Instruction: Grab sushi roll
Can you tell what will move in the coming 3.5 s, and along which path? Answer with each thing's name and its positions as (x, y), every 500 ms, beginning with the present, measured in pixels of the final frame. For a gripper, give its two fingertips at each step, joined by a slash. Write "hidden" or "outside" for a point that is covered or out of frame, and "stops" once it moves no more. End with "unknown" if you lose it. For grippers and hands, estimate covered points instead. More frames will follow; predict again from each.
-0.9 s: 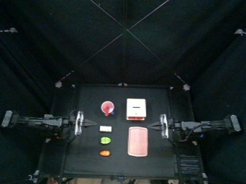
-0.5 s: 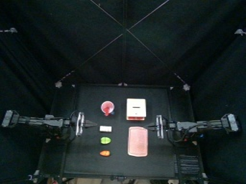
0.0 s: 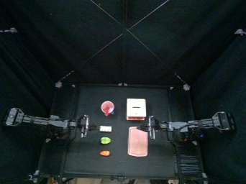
robot's left gripper: (99, 129)/(99, 129) (101, 128)/(100, 132) (100, 125)/(99, 135) (104, 125)/(104, 134) (104, 125)/(104, 133) stops
robot's right gripper: (139, 128)/(138, 128) (130, 129)/(130, 129) (129, 129)/(129, 129) (129, 129)/(129, 129) (131, 135)/(131, 135) (132, 140)/(132, 140) stops

